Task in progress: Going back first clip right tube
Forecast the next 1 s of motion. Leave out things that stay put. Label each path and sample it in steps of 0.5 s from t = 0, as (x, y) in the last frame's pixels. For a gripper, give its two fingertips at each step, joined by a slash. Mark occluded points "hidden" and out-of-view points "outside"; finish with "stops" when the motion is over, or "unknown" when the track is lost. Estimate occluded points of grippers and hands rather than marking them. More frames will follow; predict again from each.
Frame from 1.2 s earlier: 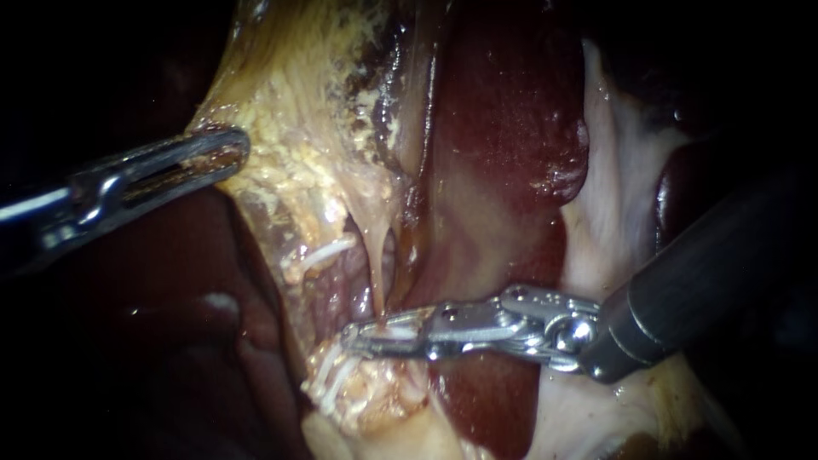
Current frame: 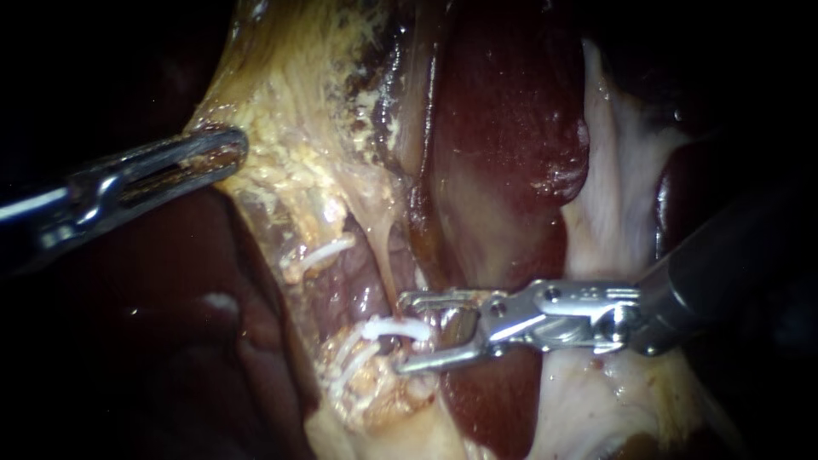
yellowish gallbladder with tubes: (314, 138) (325, 138) (343, 138)
left gripper: (243, 137)/(240, 157) (262, 147)/(260, 167) (295, 165)/(293, 183)
right gripper: (401, 300)/(395, 365) (449, 258)/(445, 337) (487, 216)/(487, 303)

